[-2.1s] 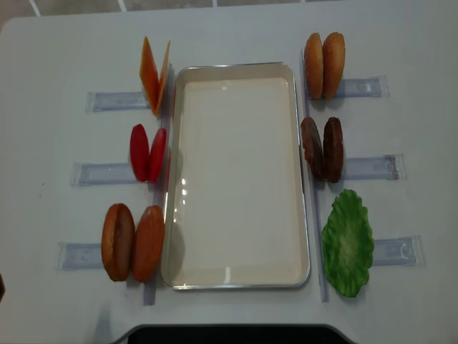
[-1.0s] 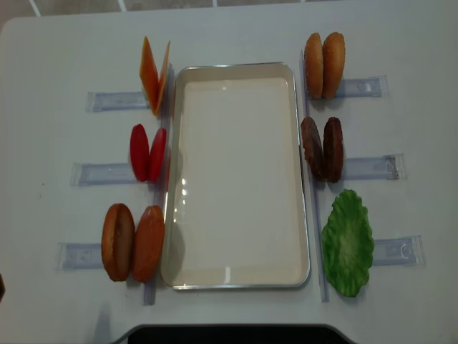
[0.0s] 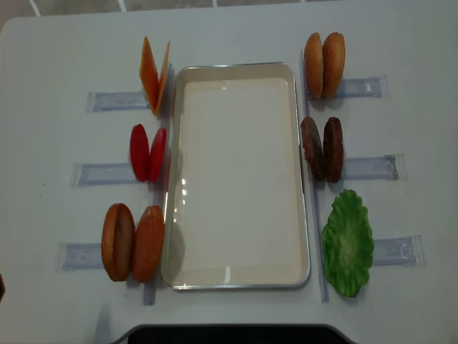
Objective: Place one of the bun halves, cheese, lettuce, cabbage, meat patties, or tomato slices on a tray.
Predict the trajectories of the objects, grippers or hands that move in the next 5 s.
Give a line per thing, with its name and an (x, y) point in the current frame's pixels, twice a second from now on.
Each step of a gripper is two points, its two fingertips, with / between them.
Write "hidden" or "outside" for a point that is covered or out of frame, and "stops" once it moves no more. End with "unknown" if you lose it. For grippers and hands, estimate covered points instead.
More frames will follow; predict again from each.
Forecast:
black robot gripper: outside outside outside outside (0, 281)/(10, 276) (2, 281)/(28, 272) (7, 267)/(48, 256) (32, 209)/(78, 197) (76, 207)/(118, 195) (121, 216)/(165, 208) (136, 235)/(178, 230)

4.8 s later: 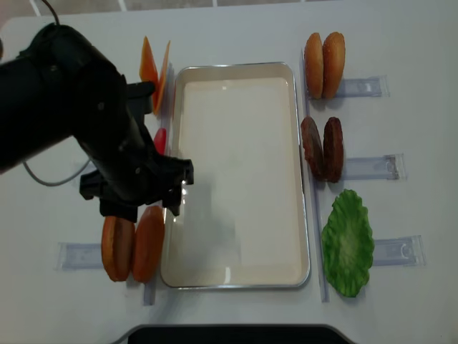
plain bun half: (148, 244) (148, 244) (146, 241) (185, 183) (207, 149) (231, 140) (243, 147) (253, 155) (253, 164) (246, 176) (239, 184)
black robot gripper: (133, 222)/(177, 215) (140, 253)/(179, 251) (139, 247)/(159, 248) (177, 190)/(191, 190) (199, 157)/(212, 157) (222, 150)/(234, 146) (234, 157)/(246, 153) (245, 165)/(256, 161) (245, 173)/(255, 169) (227, 192)/(250, 186) (193, 175)/(226, 168)

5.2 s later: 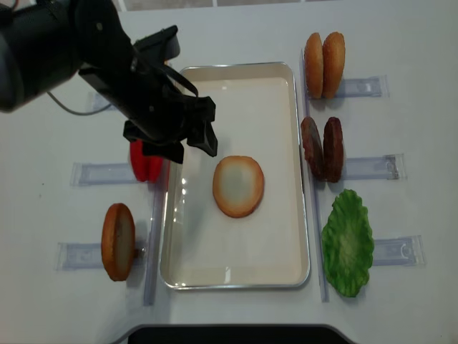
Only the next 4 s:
black robot gripper: (181, 163)/(215, 156) (123, 104)/(164, 103) (68, 67)/(112, 69) (16, 151)/(63, 151) (0, 263)/(40, 256) (0, 283)/(35, 274) (0, 283)/(24, 278) stops

